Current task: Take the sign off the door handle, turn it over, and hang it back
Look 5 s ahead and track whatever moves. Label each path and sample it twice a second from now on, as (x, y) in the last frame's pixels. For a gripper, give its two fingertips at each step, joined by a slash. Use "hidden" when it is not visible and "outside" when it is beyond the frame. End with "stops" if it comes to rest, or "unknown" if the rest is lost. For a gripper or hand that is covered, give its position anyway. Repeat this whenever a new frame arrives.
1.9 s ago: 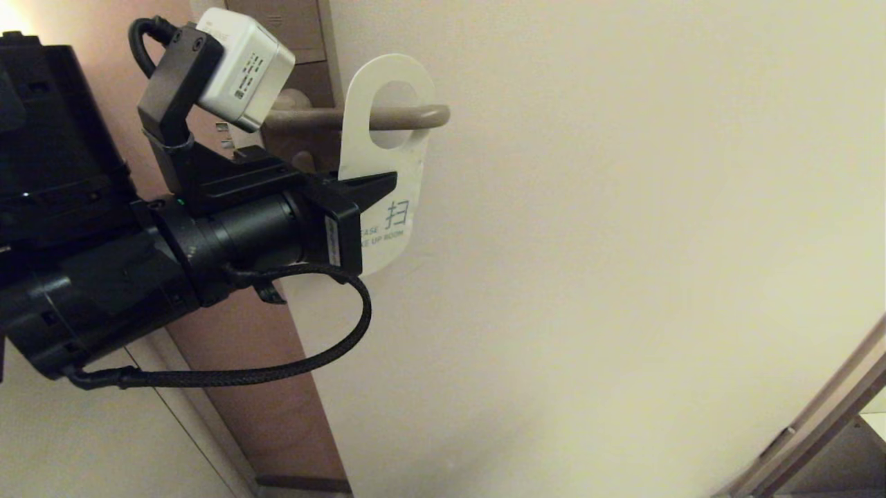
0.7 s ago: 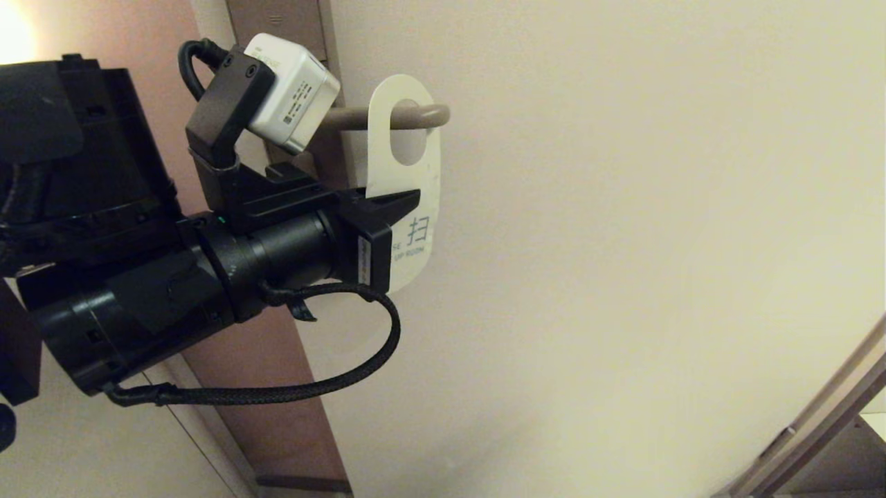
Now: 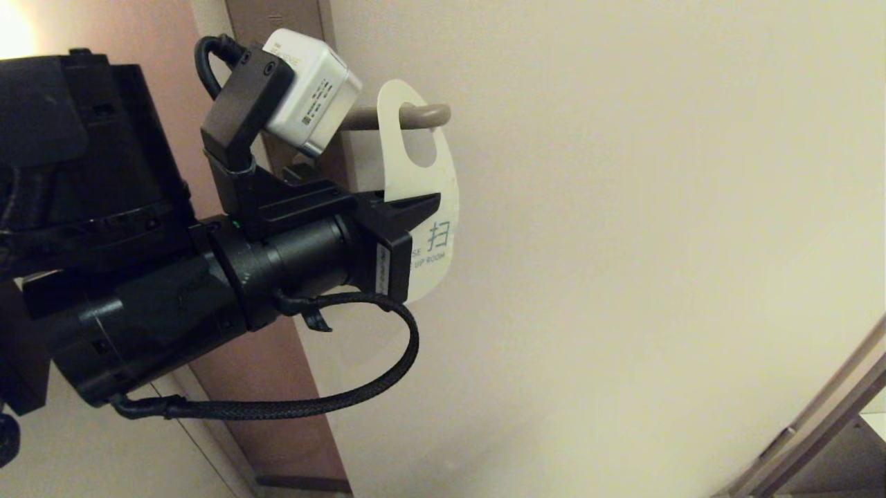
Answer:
door hanger sign: (417, 192) (417, 187) (428, 175) (435, 174) (451, 195) (432, 238) (406, 292) (392, 318) (402, 331) (448, 289) (471, 274)
robot's left gripper: (447, 203)/(450, 205) (448, 198)/(451, 199) (447, 182)/(450, 183) (449, 186)/(452, 187) (466, 212)/(469, 214) (450, 255)/(453, 257) (428, 329)/(430, 333) (404, 344)/(405, 349) (426, 351)/(428, 355) (470, 306)/(472, 308) (491, 300)/(493, 302)

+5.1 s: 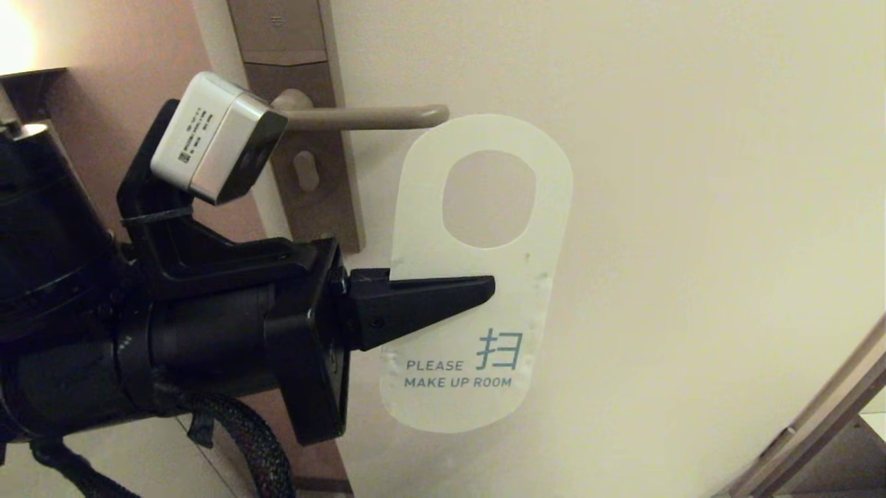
door hanger sign: (475, 273) (502, 240) (555, 244) (584, 230) (622, 238) (638, 234) (650, 228) (655, 233) (661, 235) (668, 234) (675, 232)
robot's left gripper: (495, 291)/(497, 293) (522, 259)/(524, 261) (576, 270)/(579, 272) (605, 255)/(608, 257) (638, 265)/(642, 267) (657, 244)/(661, 246) (668, 249)/(672, 251) (674, 256)/(678, 258) (675, 257)/(679, 259) (700, 244)/(704, 245) (688, 247)/(742, 271)
robot's right gripper: outside (864, 424)/(863, 421) (797, 419)/(796, 416) (745, 423)/(712, 365) (693, 413)/(651, 325) (631, 381)/(606, 298) (619, 370)/(596, 288) (614, 360)/(592, 280) (606, 334)/(595, 295) (602, 314)/(601, 312) (603, 316)/(602, 314)

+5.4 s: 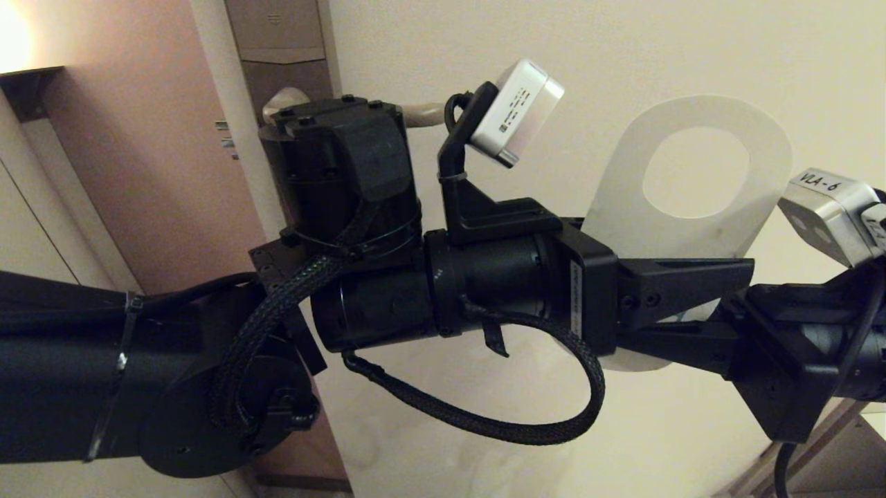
door hanger sign: (681, 231) (686, 226) (699, 221) (709, 215) (709, 213) (711, 208) (712, 202) (721, 194) (721, 196) (720, 198) (715, 211)
robot's left gripper: (668, 238)/(774, 285) (638, 246)/(769, 312) (588, 256)/(706, 334) (536, 298)/(542, 305) (346, 300)/(347, 301) (222, 356)/(223, 357) (127, 445)/(129, 446) outside outside outside outside
robot's right gripper: (604, 324)/(604, 321) (612, 312)/(612, 310) (623, 314)/(623, 312) (630, 301)/(630, 299) (637, 292)/(637, 291) (639, 282)/(640, 281) (643, 272)/(644, 271) (649, 265)/(651, 264) (648, 269)/(649, 268) (654, 265)/(655, 264) (650, 270)/(651, 269)

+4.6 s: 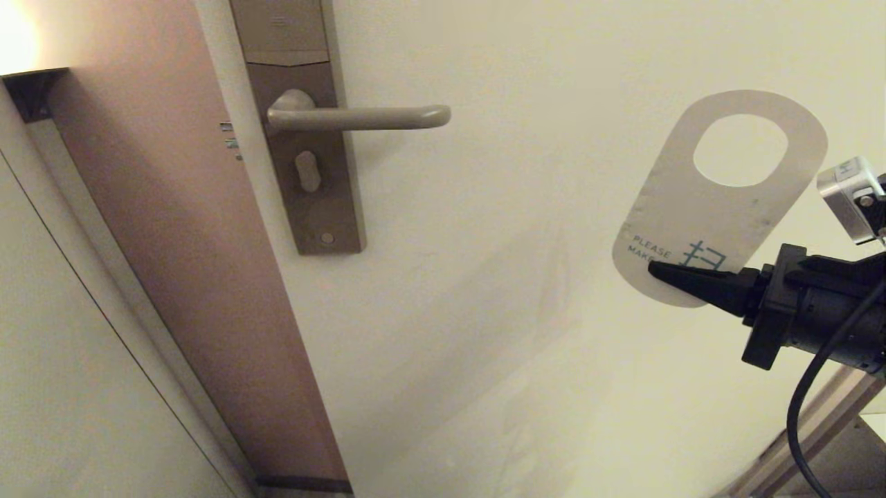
door hanger sign: (720, 198) (719, 215) (744, 226) (765, 216) (779, 194) (721, 188) (694, 181) (652, 141) (600, 127) (535, 130) (487, 141)
robot's right gripper: (655, 264)/(656, 263) (653, 271)/(654, 270) (684, 290)/(685, 289) (701, 275)/(703, 275) (713, 254)/(715, 254) (670, 256)/(672, 255) (652, 253)/(655, 252) (608, 218)/(611, 217) (564, 219)/(567, 219) (504, 225)/(507, 225) (471, 232)/(474, 232)

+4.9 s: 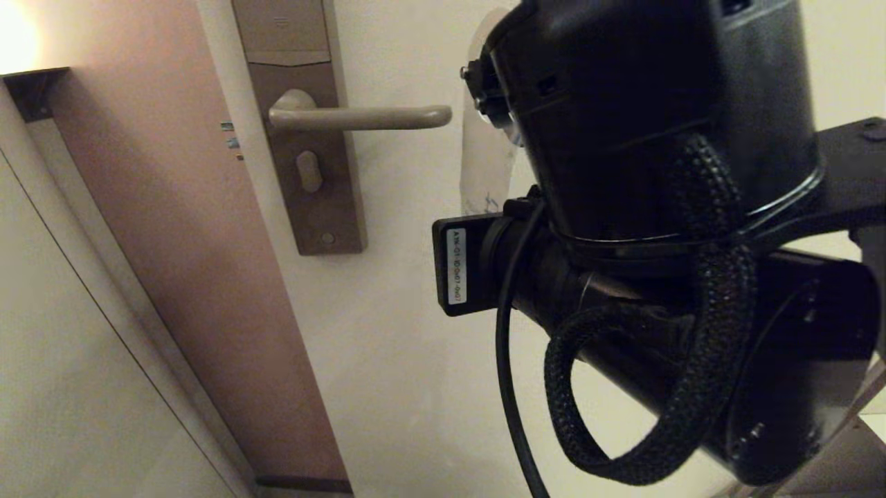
door hanger sign: (490, 138) (471, 155) hidden hidden (410, 177) (392, 196) (379, 208) (377, 209) (366, 180) (361, 168) (346, 173)
robot's right gripper: (474, 231)/(477, 231) (458, 241)/(461, 241) (448, 239)/(451, 239) (432, 235)/(435, 235) (417, 242)/(419, 242) (408, 256)/(411, 256) (396, 270)/(399, 269) (387, 274)/(389, 274) (394, 243)/(397, 243) (398, 233)/(401, 232) (380, 234)/(383, 234)

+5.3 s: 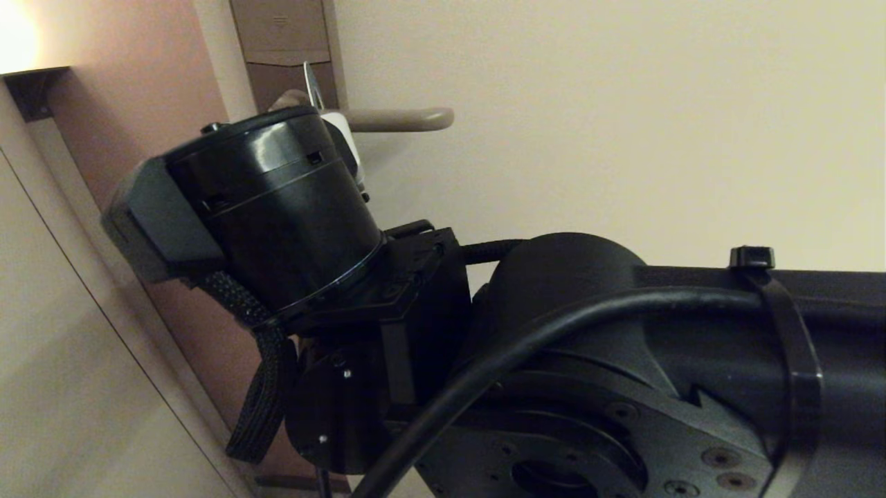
robot's right gripper: (367, 245)/(370, 244) (359, 251)/(362, 250) (342, 260)/(373, 251) (322, 258)/(401, 236) (312, 255)/(423, 222) (312, 243)/(451, 203) (295, 247)/(449, 203) (335, 245)/(409, 226) (342, 230)/(345, 230) (331, 222)/(333, 221) (363, 212)/(366, 212)

